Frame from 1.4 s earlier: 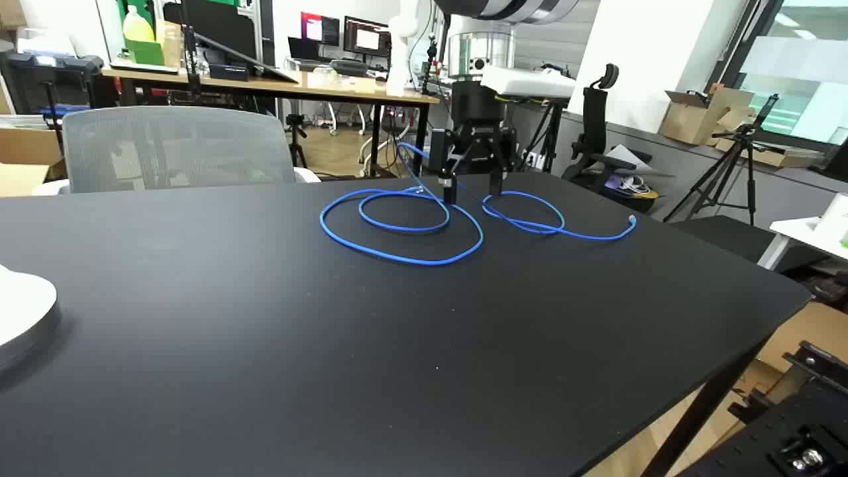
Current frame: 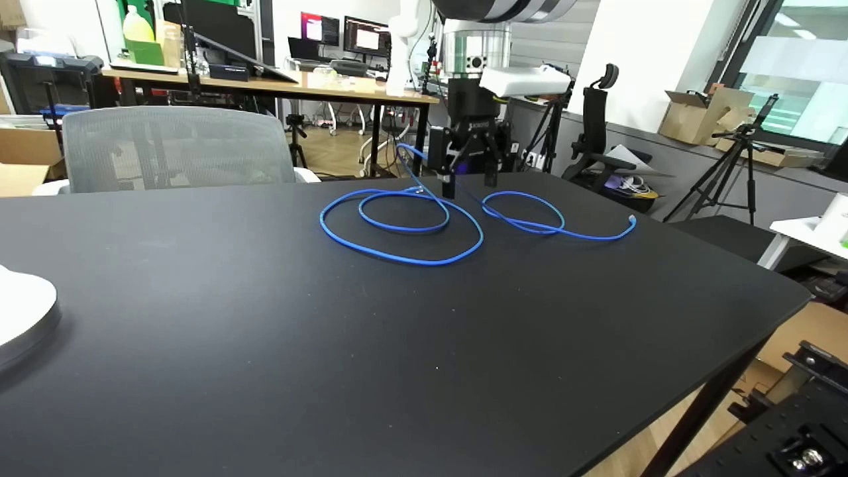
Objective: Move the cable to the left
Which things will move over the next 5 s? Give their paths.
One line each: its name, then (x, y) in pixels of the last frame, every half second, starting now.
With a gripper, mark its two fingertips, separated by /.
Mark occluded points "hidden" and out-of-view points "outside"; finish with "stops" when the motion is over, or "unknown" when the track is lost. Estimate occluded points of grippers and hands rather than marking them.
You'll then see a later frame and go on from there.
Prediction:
blue ethernet cable: (461, 216) (461, 216) (461, 216) (461, 216) (463, 218) (464, 219) (465, 220) (465, 221) (465, 221) (453, 209) (432, 200)
gripper: (488, 186)/(450, 197) (448, 146)/(418, 167) (411, 143)/(384, 165) (407, 169)/(386, 189) (407, 191)/(391, 208) (406, 205)/(392, 222) (407, 217)/(394, 234) (406, 224)/(400, 232) (405, 225)/(404, 227) (362, 187)/(360, 188) (304, 149)/(302, 150)

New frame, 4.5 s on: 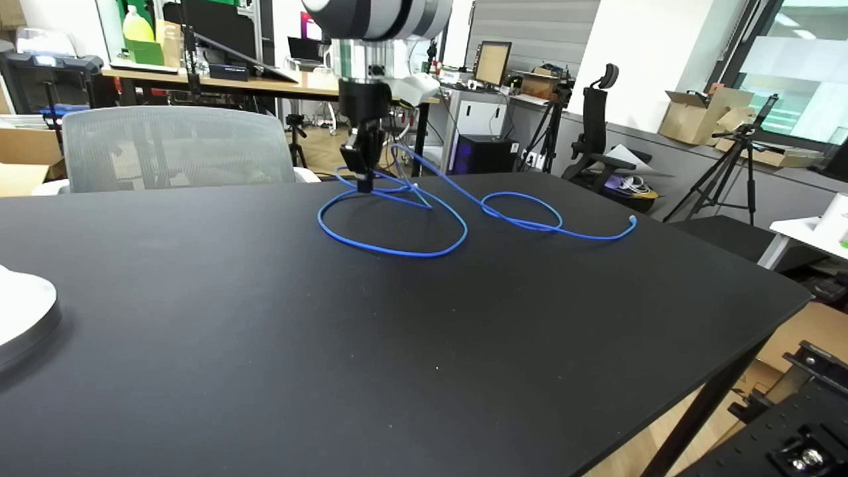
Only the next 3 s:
blue ethernet cable: (454, 209) (433, 201) (423, 209) (429, 226) stops
gripper: (366, 191)/(365, 192) (307, 150)/(305, 151) (307, 170)/(305, 171) (347, 227)/(346, 229) (359, 249)/(359, 251) (345, 254)/(341, 263) (338, 209)/(315, 235)

